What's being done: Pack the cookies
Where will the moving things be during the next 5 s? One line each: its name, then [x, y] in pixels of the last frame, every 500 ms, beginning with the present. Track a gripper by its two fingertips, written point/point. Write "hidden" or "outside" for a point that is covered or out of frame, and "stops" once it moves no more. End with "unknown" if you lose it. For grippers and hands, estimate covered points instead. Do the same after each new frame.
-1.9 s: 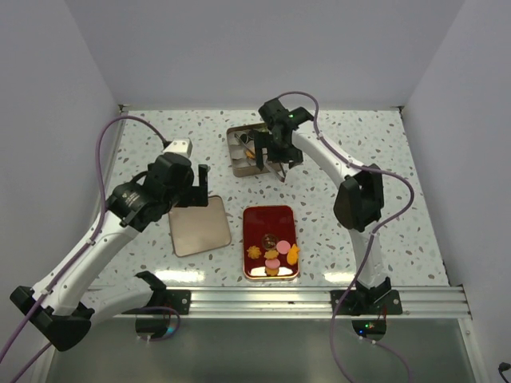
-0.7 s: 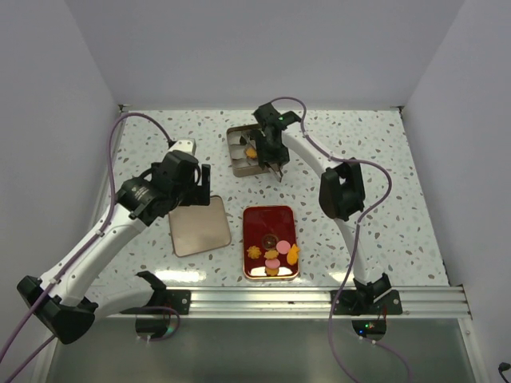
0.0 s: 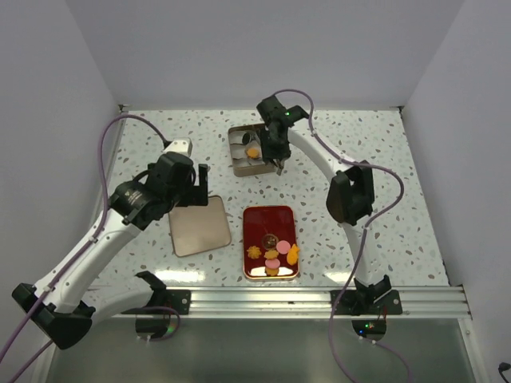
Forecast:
metal tongs: [268, 151] [269, 185] [271, 220] [270, 244] [268, 251] [271, 256] [273, 259] [273, 259] [267, 242] [259, 184] [254, 155]
orange swirl cookie: [254, 252] [254, 252] [254, 252] [254, 252] [254, 252] [254, 252] [254, 252] [255, 250] [251, 233] hidden hidden
robot's right gripper: [268, 163]/[278, 162] [277, 154]/[288, 153] [288, 223]/[299, 220] [275, 259]/[286, 253] [273, 261]/[285, 253] [280, 266]/[292, 258] [278, 272]/[290, 263] [279, 271]/[288, 264] [273, 257]/[281, 252] [264, 199]/[273, 196] [254, 162]/[263, 161]

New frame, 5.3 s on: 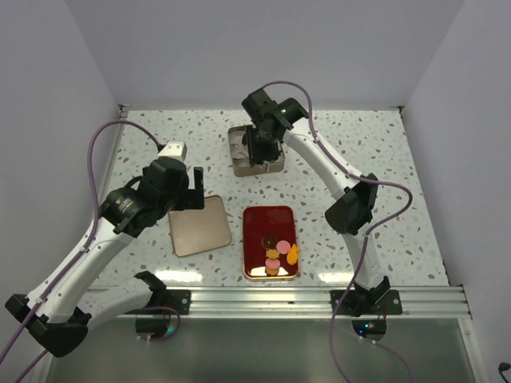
metal tongs: [252, 155] [248, 156] [249, 155] [251, 153] [269, 173] [279, 238] [276, 253] [290, 263] [293, 273] [290, 273] [283, 271]
robot's left gripper: [169, 194]/[202, 195] [171, 192]/[203, 195] [170, 191]/[202, 194] [170, 191]/[202, 194] [169, 191]/[202, 194] [173, 198]/[204, 202] [172, 200]/[204, 203] [173, 203]/[204, 206] stops
robot's right gripper: [253, 166]/[261, 165] [245, 165]/[253, 165] [245, 164]/[257, 165] [245, 163]/[257, 164] [274, 177]/[286, 178] [281, 251]/[293, 248] [278, 265]/[292, 261] [291, 275]/[305, 272] [296, 288]/[310, 284] [292, 289]/[306, 284] [283, 286]/[296, 282]

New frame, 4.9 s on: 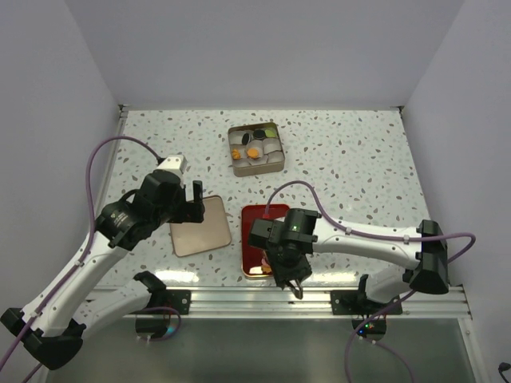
metal tongs: [283, 271] [269, 260] [261, 217] [266, 177] [274, 151] [274, 150] [273, 149] [275, 159] [278, 206] [277, 239] [279, 249]
orange leaf-shaped cookie: [268, 253] hidden [252, 176] hidden hidden hidden hidden [265, 148] stops
robot's left gripper: [172, 206]/[203, 208] [171, 206]/[202, 208] [170, 203]/[201, 206] [169, 198]/[201, 201] [170, 196]/[202, 198] [171, 195]/[203, 198] [171, 195]/[203, 197] [171, 195]/[203, 198] [178, 197]/[209, 202] [176, 198]/[208, 203] [174, 201]/[205, 206]
robot's right gripper: [283, 286]/[296, 282] [278, 282]/[289, 279] [251, 239]/[261, 237] [277, 178]/[287, 178] [273, 160]/[282, 162] [272, 160]/[281, 162] [270, 156]/[282, 158] [277, 158]/[288, 160] [278, 229]/[290, 228] [273, 253]/[286, 251] [277, 261]/[290, 260]

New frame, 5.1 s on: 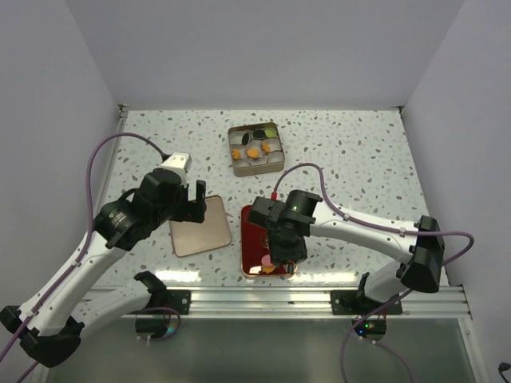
metal tongs: [279, 251] [277, 260] [267, 251] [250, 201] [249, 159] [253, 163] [253, 165] [253, 162] [257, 160] [272, 215] [272, 262]
robot's left gripper: [174, 202]/[205, 207] [175, 206]/[206, 212] [180, 208]/[211, 216] [179, 206]/[210, 214] [179, 203]/[211, 208] [180, 199]/[212, 203] [181, 199]/[212, 203] [180, 199]/[212, 203] [177, 199]/[210, 203] [181, 204]/[212, 209] [181, 205]/[212, 211]
robot's right gripper: [278, 265]/[292, 263] [273, 279]/[285, 278] [264, 273]/[275, 272] [246, 213]/[257, 213] [250, 172]/[260, 172] [253, 178]/[262, 177] [250, 181]/[259, 181] [247, 181]/[261, 181] [256, 174]/[270, 173] [271, 229]/[288, 228] [272, 283]/[288, 278]

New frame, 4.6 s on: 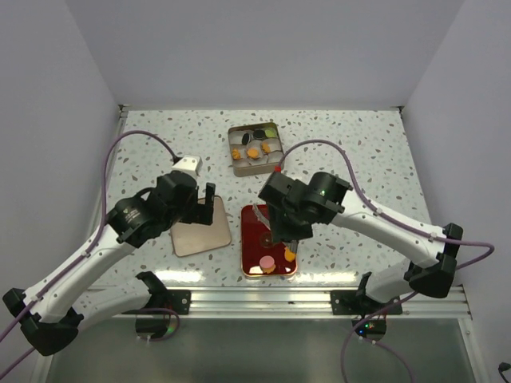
metal tongs: [275, 226] [271, 269] [273, 270] [275, 274] [276, 276] [276, 276] [275, 251] [266, 191] [261, 162] stops
robot's right gripper: [275, 239]/[291, 237] [272, 285]/[288, 281] [271, 288]/[287, 284] [274, 290]/[290, 286] [274, 290]/[290, 286] [275, 289]/[288, 285] [269, 281]/[280, 279] [266, 201]/[277, 201] [260, 172]/[270, 172] [259, 175]/[270, 174] [260, 177]/[273, 176]

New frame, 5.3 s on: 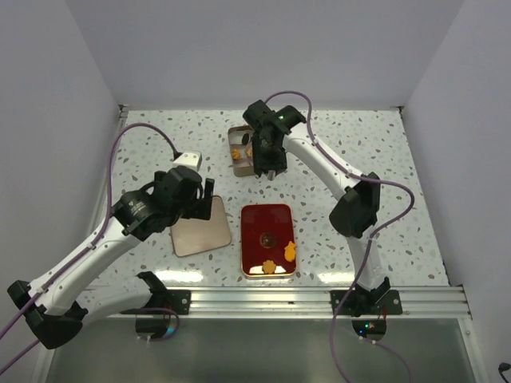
metal tongs: [260, 161] [267, 209] [273, 257] [278, 283] [281, 287] [276, 276] [260, 179] [276, 151] [278, 160] [279, 159] [297, 155]
orange flower-shaped cookie: [268, 267] hidden hidden hidden hidden hidden [254, 164] hidden hidden hidden [274, 160]
robot's left gripper: [174, 199]/[207, 205] [178, 201]/[210, 207] [186, 202]/[216, 209] [183, 206]/[214, 213] [182, 208]/[213, 214] [182, 208]/[213, 214] [182, 205]/[213, 211] [180, 199]/[212, 204] [181, 198]/[213, 203] stops
robot's right gripper: [261, 175]/[274, 174] [265, 188]/[280, 186] [272, 277]/[286, 273] [276, 296]/[291, 293] [280, 299]/[293, 296] [276, 295]/[286, 293] [256, 190]/[267, 190] [274, 163]/[283, 164] [277, 172]/[287, 172] [278, 171]/[291, 171] [309, 168]/[322, 169]

